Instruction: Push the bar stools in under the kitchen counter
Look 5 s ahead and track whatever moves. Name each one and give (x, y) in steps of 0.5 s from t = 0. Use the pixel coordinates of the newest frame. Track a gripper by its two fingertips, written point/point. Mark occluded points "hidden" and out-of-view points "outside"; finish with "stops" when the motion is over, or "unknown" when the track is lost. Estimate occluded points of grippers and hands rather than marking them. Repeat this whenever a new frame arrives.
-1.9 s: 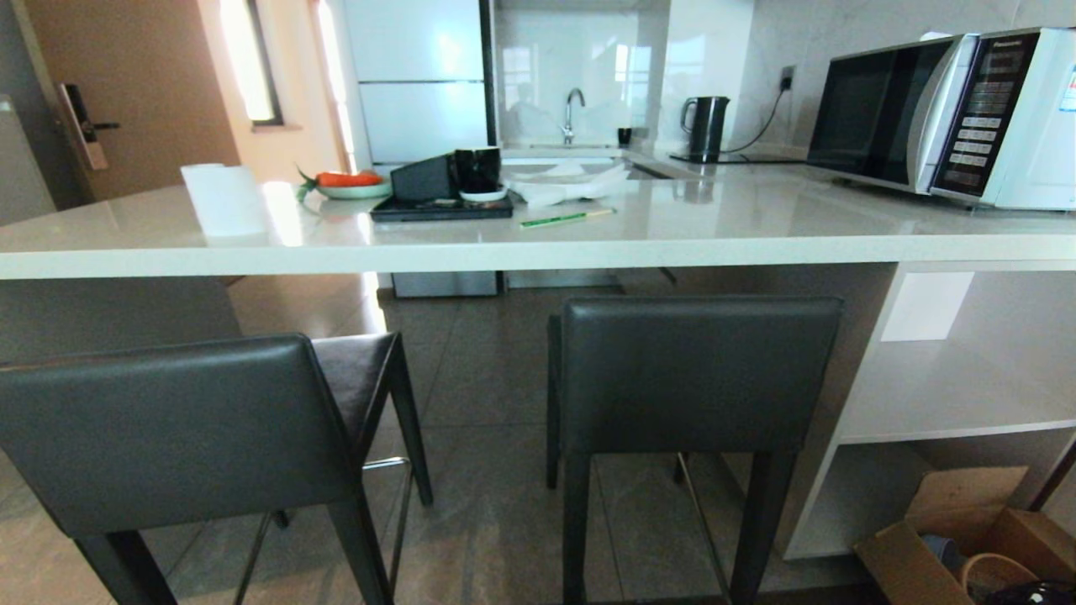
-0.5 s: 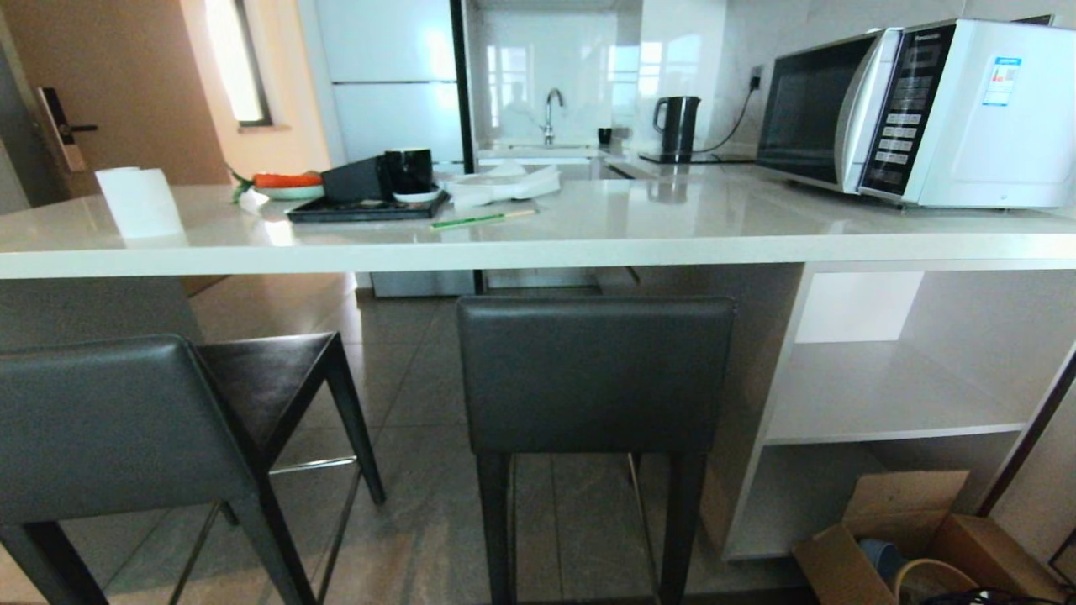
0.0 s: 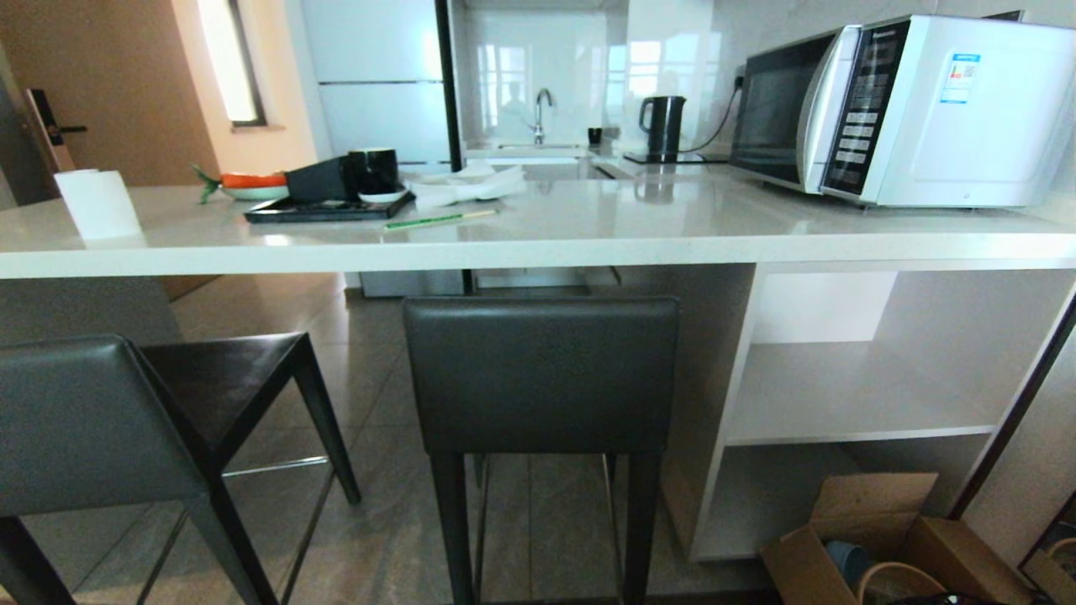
robot's left gripper: outside outside outside outside outside outside outside outside outside outside (47, 569)/(50, 571)

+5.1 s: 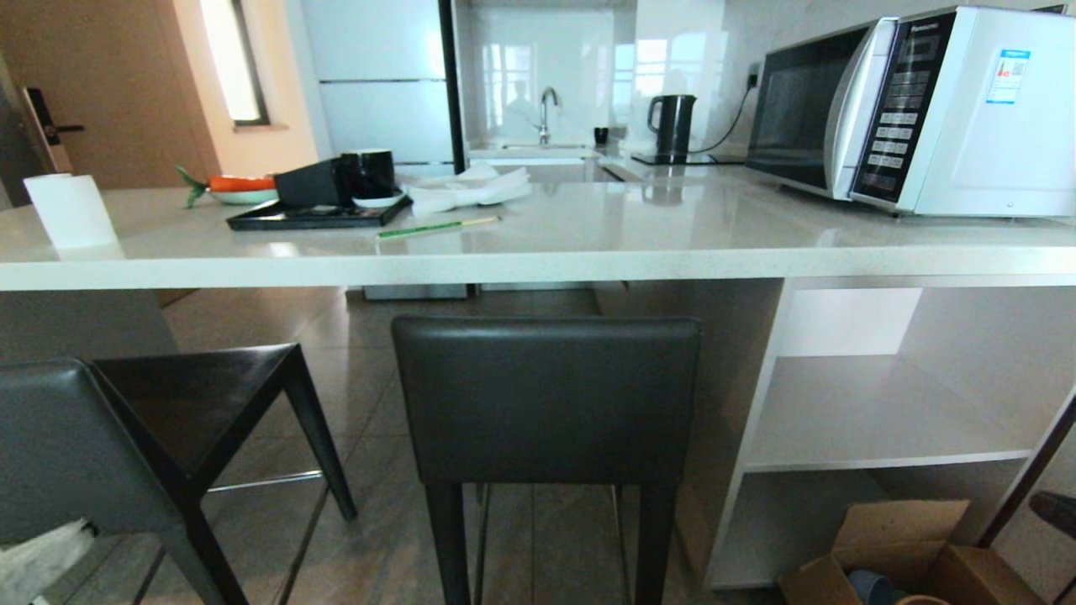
robot's left gripper: (93, 514)/(95, 515) (237, 393)/(240, 393) (318, 387)/(321, 387) (357, 373)/(359, 373) (368, 352)/(370, 352) (377, 352)/(379, 352) (394, 352)/(396, 352) (395, 355)/(398, 355) (404, 364)/(406, 364) (359, 353)/(362, 353) (354, 375)/(368, 375)
robot's right gripper: (1034, 479)/(1036, 478) (888, 396)/(890, 396) (787, 371)/(790, 371) (743, 365)/(745, 365) (712, 348)/(714, 348) (704, 348)/(706, 348) (691, 347)/(693, 347) (681, 350)/(683, 350) (667, 352)/(669, 352) (745, 354)/(747, 355) (754, 357)/(756, 357)

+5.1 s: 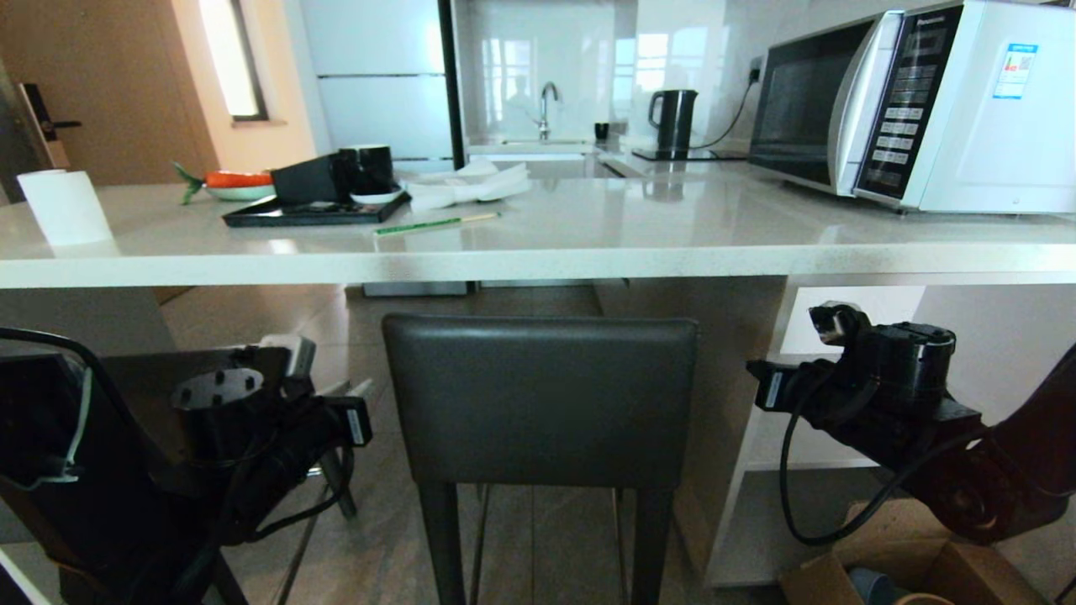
dark leather bar stool: (541, 434) (541, 434) (541, 434) (541, 434) (541, 434) (542, 434) (547, 435) (559, 444) (564, 444) (569, 440) (573, 441)
robot's left gripper: (353, 376)/(373, 376) (336, 382)/(390, 385) (328, 390)/(372, 407) (348, 362)/(382, 388) (367, 345)/(395, 376) (399, 351)/(425, 381) (448, 366)/(471, 399) (472, 372)/(495, 410) (471, 371)/(499, 407) (473, 365)/(506, 403) (479, 364)/(513, 404)
robot's right gripper: (755, 355)/(757, 355) (751, 341)/(753, 341) (753, 358)/(754, 358) (727, 378)/(728, 377) (701, 367)/(702, 365) (675, 361)/(676, 360) (660, 394)/(661, 393) (653, 404)/(653, 402) (653, 393)/(653, 392) stops

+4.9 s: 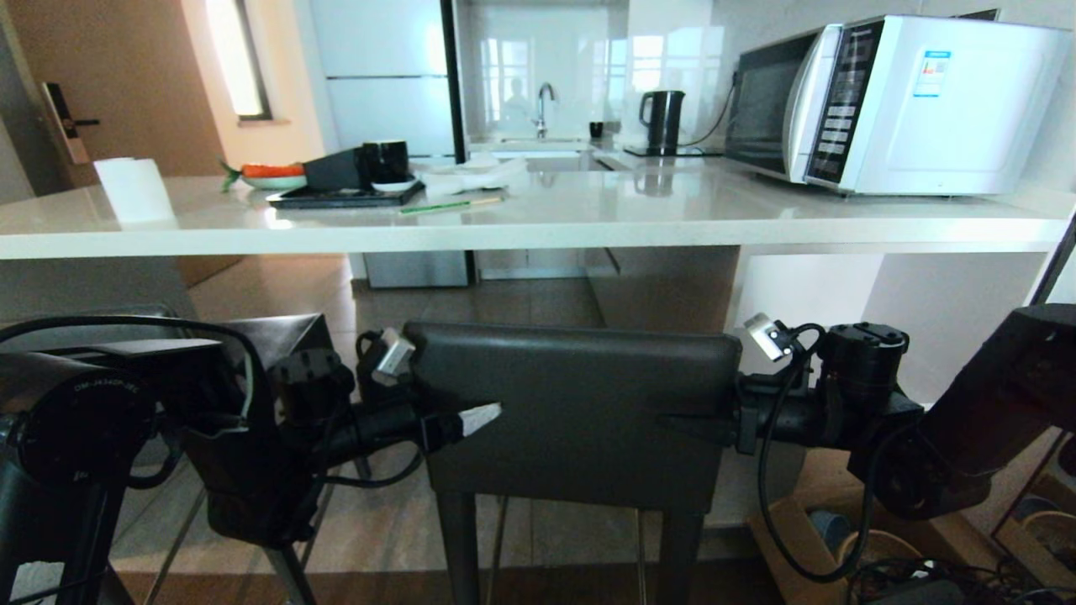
robot's left gripper: (477, 364)/(511, 402) (480, 368)/(516, 409) (485, 370)/(523, 412) (477, 368)/(519, 411) (477, 370)/(520, 412) (461, 361)/(505, 402) (437, 379)/(481, 417) (370, 412)/(414, 447) (288, 408)/(350, 447) (160, 356)/(262, 360) outside/(126, 381)
robot's right gripper: (656, 392)/(656, 390) (660, 398)/(660, 397) (662, 404)/(662, 403) (653, 391)/(654, 390) (647, 385)/(647, 384) (667, 387)/(667, 386) (695, 370)/(696, 369) (768, 397)/(768, 396) (850, 410)/(850, 409) (1030, 306)/(1032, 306) outside

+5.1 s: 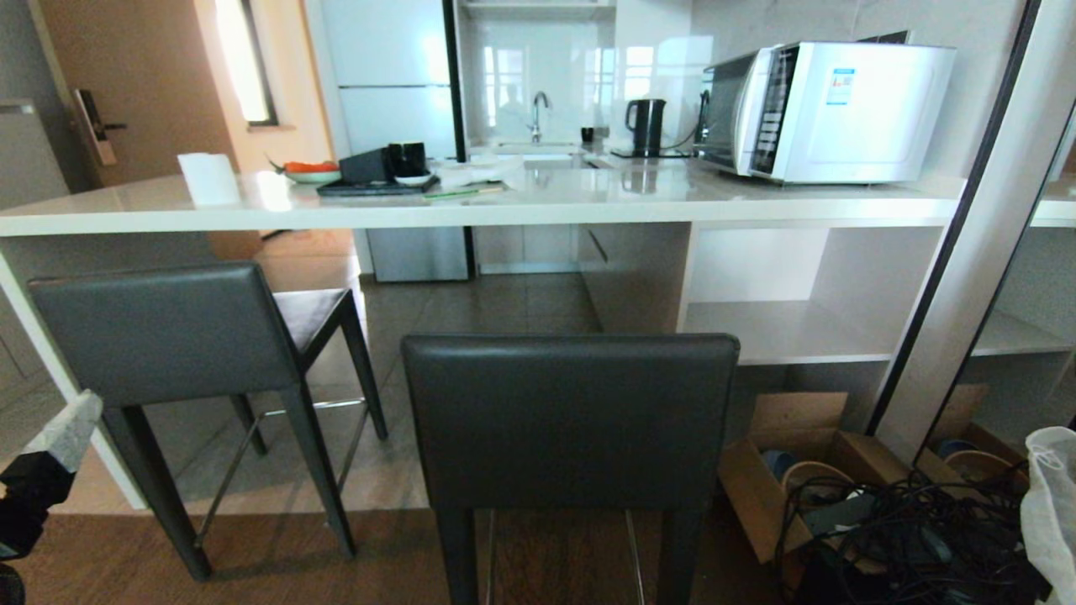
robot's left gripper: outside/(106, 383) outside outside/(20, 602) outside outside outside outside outside outside outside outside

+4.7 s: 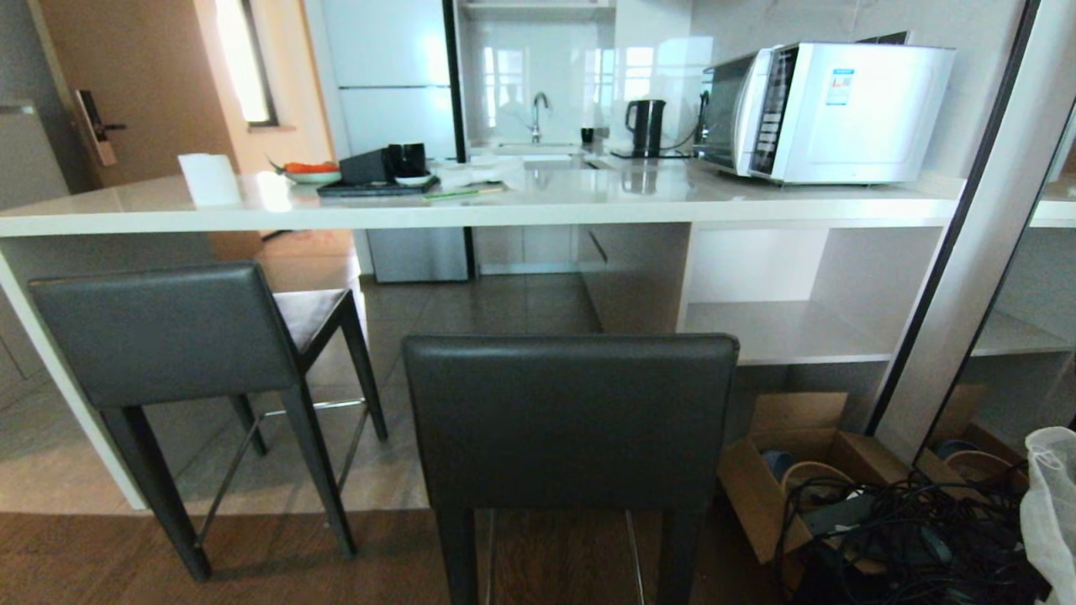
dark leather bar stool: (568, 445) (576, 445) (649, 445) (726, 444) (792, 441) (853, 438) (894, 437) (920, 439) (940, 442) (946, 448) (954, 462)

